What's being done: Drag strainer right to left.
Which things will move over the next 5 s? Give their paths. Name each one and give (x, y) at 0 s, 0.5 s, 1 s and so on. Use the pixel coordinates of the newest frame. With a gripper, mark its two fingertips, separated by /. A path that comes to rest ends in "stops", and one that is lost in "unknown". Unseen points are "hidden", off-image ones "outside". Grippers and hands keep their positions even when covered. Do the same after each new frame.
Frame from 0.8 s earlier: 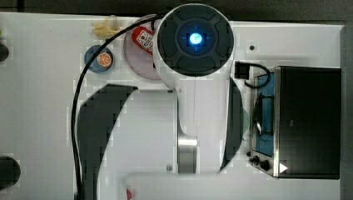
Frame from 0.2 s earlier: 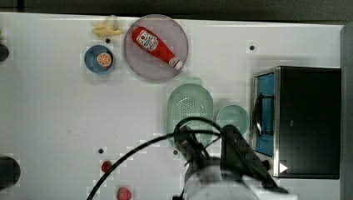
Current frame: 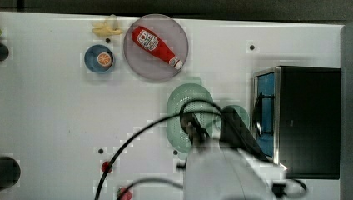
green oval strainer: (190, 118) (190, 118) (190, 118) (188, 117) (181, 116) (166, 119) (152, 119) (126, 118) (105, 119) (87, 119) (76, 116)
gripper: (214, 157)/(192, 122) (190, 138)/(182, 114) (182, 130)/(177, 108) (177, 129)/(173, 107) (165, 129)/(160, 107) (151, 133)/(148, 111) (134, 130)/(135, 107) (110, 129)/(111, 106) (88, 131)/(89, 109) (77, 131)/(78, 108) (63, 124)/(65, 102)

